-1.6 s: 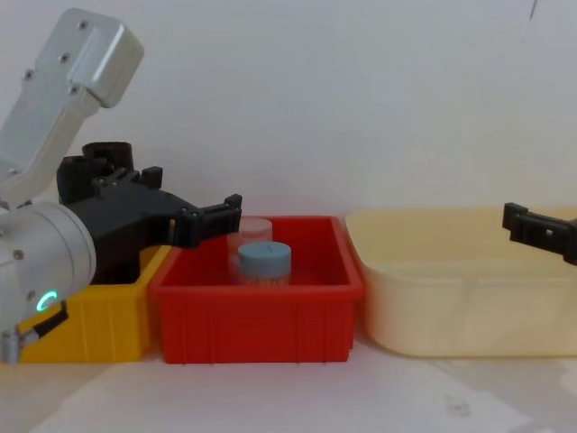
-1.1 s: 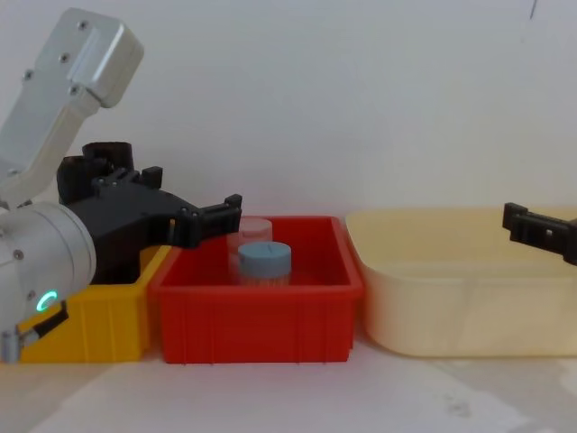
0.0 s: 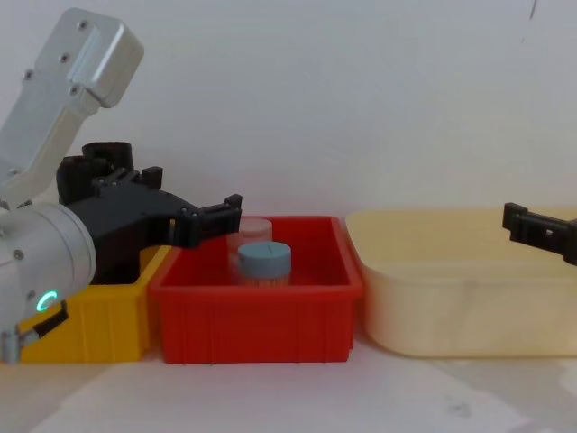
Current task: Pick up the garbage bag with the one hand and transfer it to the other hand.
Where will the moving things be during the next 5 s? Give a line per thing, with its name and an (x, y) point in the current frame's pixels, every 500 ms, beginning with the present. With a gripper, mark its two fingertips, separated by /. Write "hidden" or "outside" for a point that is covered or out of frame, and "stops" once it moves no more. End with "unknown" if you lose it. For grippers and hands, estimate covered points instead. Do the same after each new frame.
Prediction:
left gripper: (236, 214)/(156, 179) (196, 187)/(114, 159) (156, 161)/(73, 139) (111, 144)/(32, 130) (58, 163)/(0, 160) (45, 185)/(0, 183) (73, 194)/(6, 194) (94, 192)/(35, 191) (114, 192)/(62, 187) (115, 193)/(76, 186) (104, 192)/(86, 185)
right gripper: (509, 218)/(575, 200) (476, 196)/(544, 182) (442, 174)/(511, 164) (406, 151)/(473, 145) (362, 130)/(422, 125) (344, 123)/(403, 116) (340, 115)/(399, 109) (338, 116)/(397, 110) (342, 117)/(400, 111) (353, 117)/(413, 111) (325, 132)/(387, 124)

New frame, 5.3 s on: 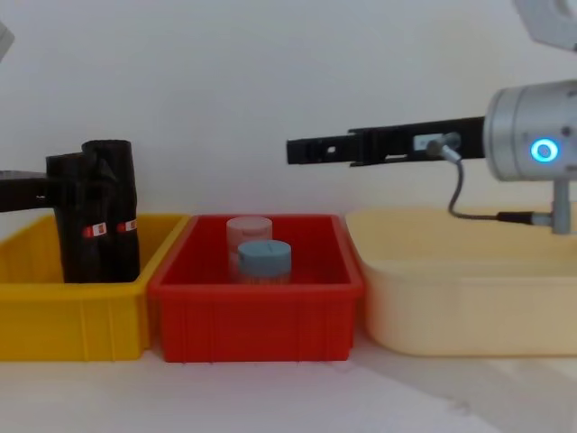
black garbage bag roll: (82, 236) (82, 236) (82, 236) (82, 236) (82, 236) (82, 236) (82, 236) (84, 205) (109, 117) (178, 60) (264, 50)
toothpick jar with blue lid: (265, 288) (265, 288) (265, 288) (265, 288) (265, 288) (265, 288) (265, 288) (264, 266) (303, 184) (386, 133) (463, 161)
left gripper: (103, 191)/(86, 184) (103, 191)/(86, 184) (103, 191)/(86, 184) (103, 191)/(86, 184) (103, 191)/(86, 184) (103, 191)/(86, 184) (103, 191)/(86, 184) (104, 159)/(86, 152) (123, 60)/(102, 57) (186, 6)/(164, 5) (273, 0)/(252, 0)
right gripper: (291, 152)/(352, 142) (247, 189)/(305, 175) (228, 217)/(281, 203) (229, 240)/(279, 224) (231, 262)/(278, 246) (235, 270)/(275, 255) (239, 272)/(261, 258) (239, 248)/(258, 237) (279, 165)/(299, 157) (362, 113)/(381, 107) (443, 121)/(464, 116)

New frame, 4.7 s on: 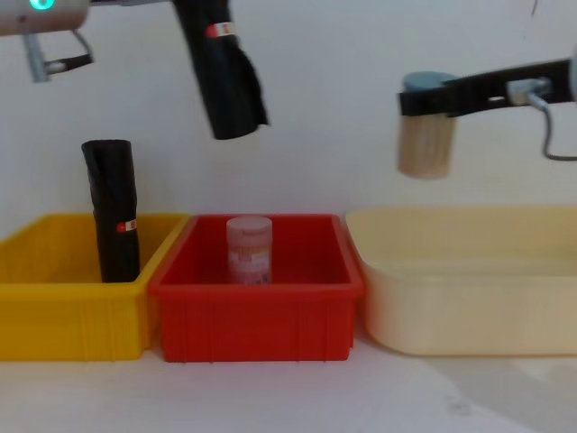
black garbage bag roll: (216, 49) (296, 51) (376, 53) (405, 53) (410, 53) (411, 53) (412, 53) (412, 53) (412, 53) (411, 53) (407, 53)
toothpick jar with blue lid: (427, 124) (487, 185) (546, 246) (561, 262) stops
left gripper: (222, 0)/(199, 0) (308, 0)/(288, 0) (394, 0)/(377, 0) (425, 0)/(408, 0) (431, 0)/(414, 0) stops
right gripper: (403, 104)/(423, 98) (469, 133)/(491, 127) (535, 163)/(559, 156) (542, 162)/(575, 154) (501, 127)/(558, 113) (451, 98)/(515, 81) (406, 80)/(465, 65) (386, 75)/(434, 60) (373, 75)/(415, 60) (367, 74)/(402, 61) (368, 72)/(395, 62)

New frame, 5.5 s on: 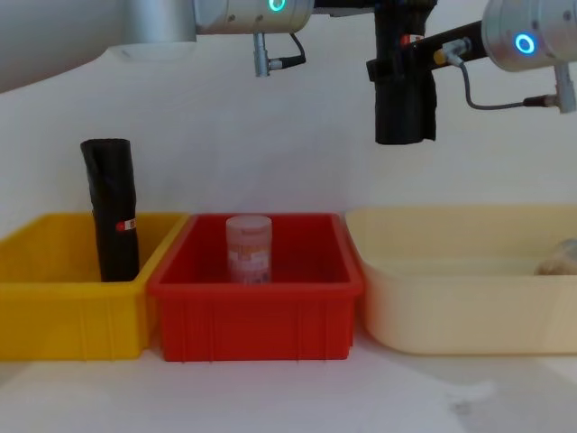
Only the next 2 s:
black garbage bag roll: (403, 54) (403, 54) (450, 73) (513, 189) (533, 256)
left gripper: (433, 0)/(416, 0) (444, 0)/(409, 0) (452, 0)/(403, 0) stops
right gripper: (371, 70)/(389, 65) (371, 70)/(389, 65) (418, 76)/(437, 72) (465, 108)/(488, 99) (479, 127)/(514, 113)

